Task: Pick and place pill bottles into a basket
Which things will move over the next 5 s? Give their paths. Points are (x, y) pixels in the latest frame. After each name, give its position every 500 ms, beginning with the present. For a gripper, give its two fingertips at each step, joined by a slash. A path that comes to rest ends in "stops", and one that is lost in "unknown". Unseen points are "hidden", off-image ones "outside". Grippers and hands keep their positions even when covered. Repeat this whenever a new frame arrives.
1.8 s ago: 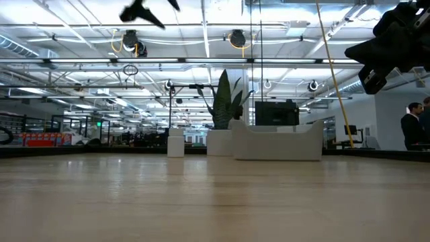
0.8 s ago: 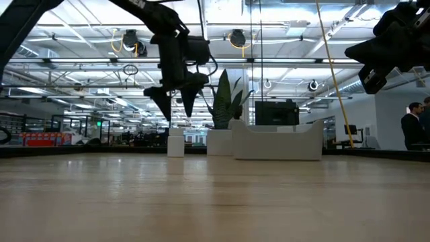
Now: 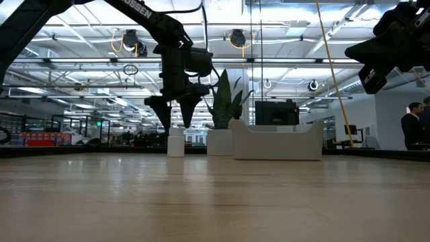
white pill bottle: (176, 143) (176, 143) (176, 143) (176, 143) (179, 99) (205, 21) (226, 30) (248, 38) (247, 74) (247, 102) hidden
robot's left gripper: (169, 131)/(188, 129) (164, 136)/(183, 134) (169, 139)/(186, 135) (171, 136)/(180, 135) (174, 95)/(181, 91) (198, 24)/(203, 12) outside (241, 41)/(245, 29) (248, 82)/(252, 74) (240, 105)/(247, 100) (236, 130)/(243, 127)

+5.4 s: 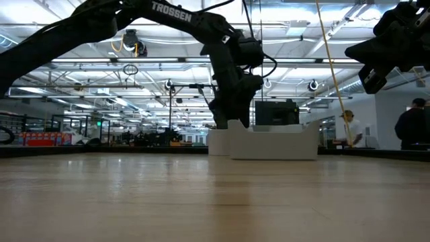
robot's left gripper: (239, 130)/(247, 127) (241, 130)/(250, 126) (239, 121)/(248, 116) (234, 75)/(234, 75) (200, 16)/(200, 15) outside (100, 7)/(101, 3) (22, 52)/(27, 41) outside outside outside

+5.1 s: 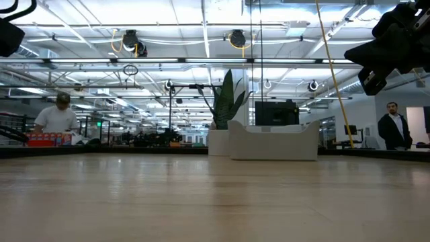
white pill bottle: hidden hidden hidden hidden (62, 143) (152, 148) (198, 150) (224, 151) (250, 153) (276, 155) (303, 157)
robot's left gripper: outside outside outside outside outside outside (50, 122)/(61, 116) (153, 107)/(174, 83) (214, 111)/(238, 86) (246, 147)/(284, 131) (270, 136)/(311, 112)

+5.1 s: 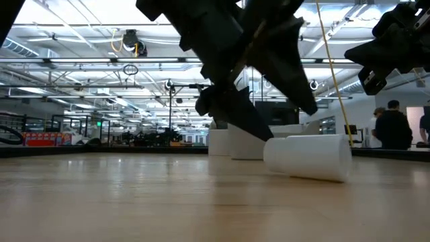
white pill bottle: (308, 157) (302, 158) (295, 158) (282, 159) (275, 159) (277, 159) (278, 157) (278, 154) (287, 153) (300, 154) (303, 155)
robot's left gripper: (273, 137)/(312, 110) (235, 159)/(278, 136) (198, 166)/(246, 150) (252, 99)/(298, 58) (244, 120)/(297, 80) (232, 168)/(307, 131) (220, 183)/(296, 158) (221, 181)/(265, 171) (226, 175)/(246, 171) (245, 147)/(267, 138) (264, 135)/(333, 87)

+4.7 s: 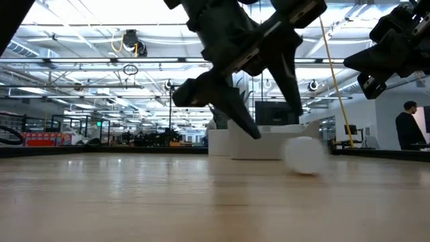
white pill bottle: (305, 155) (302, 155) (308, 155) (320, 156) (367, 157) (413, 157) hidden hidden hidden hidden hidden
robot's left gripper: (260, 136)/(297, 114) (266, 136)/(326, 97) (265, 143)/(318, 111) (262, 167)/(321, 137) (267, 165)/(324, 134) (293, 99)/(346, 44) outside outside (116, 39)/(103, 7) (103, 27)/(80, 4) (105, 32)/(82, 9)
robot's right gripper: (346, 52)/(346, 52) (346, 52)/(346, 52) (346, 52)/(346, 52) (346, 53)/(346, 53) (346, 53)/(346, 54) (343, 55)/(343, 55) (340, 9)/(340, 10) (334, 11)/(334, 11) outside outside outside

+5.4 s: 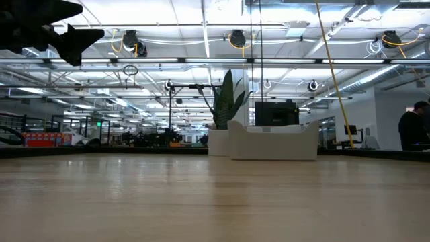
robot's right gripper: outside outside outside outside outside outside outside outside outside outside (418, 120)/(386, 131)

